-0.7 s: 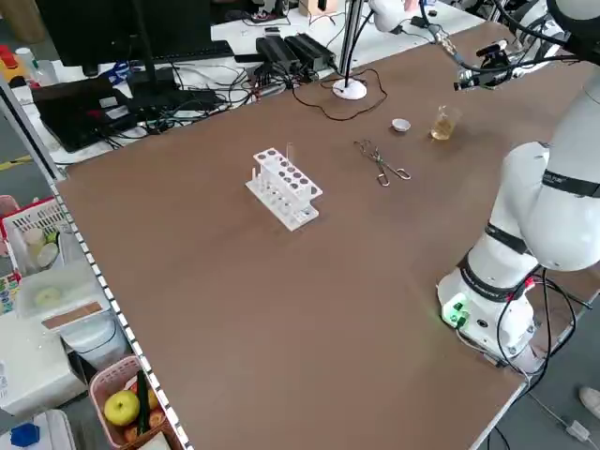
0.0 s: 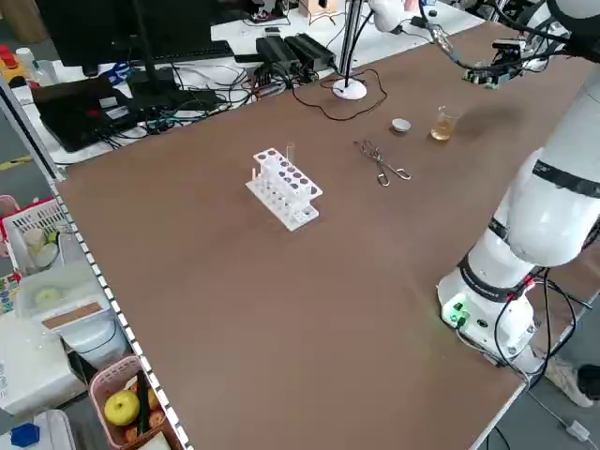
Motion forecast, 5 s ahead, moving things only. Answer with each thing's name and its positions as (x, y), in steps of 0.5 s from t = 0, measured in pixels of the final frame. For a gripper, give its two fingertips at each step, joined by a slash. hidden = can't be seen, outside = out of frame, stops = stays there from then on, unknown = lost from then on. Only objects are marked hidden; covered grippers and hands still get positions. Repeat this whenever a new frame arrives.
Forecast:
clear empty glass beaker: (477, 81) (498, 83) (520, 85) (532, 88) stops
black two-finger robot gripper: (466, 77)/(487, 86) (488, 80)/(509, 88) (509, 83)/(530, 91) (522, 87)/(543, 93) (522, 91)/(542, 98) stops

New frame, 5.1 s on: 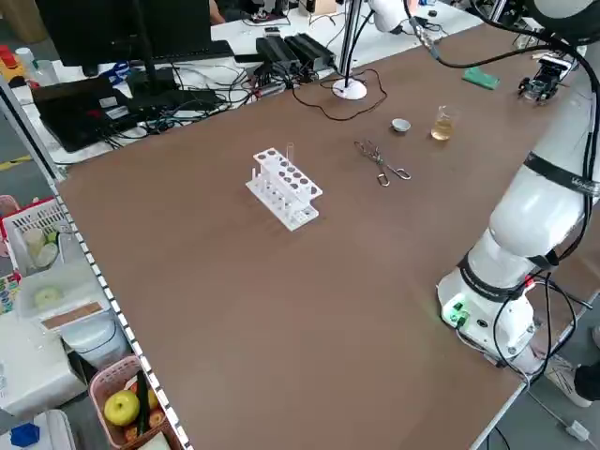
black two-finger robot gripper: (521, 92)/(542, 100) (520, 89)/(545, 97) (520, 86)/(547, 94) (522, 82)/(549, 91) (527, 73)/(554, 82) outside outside outside outside outside outside

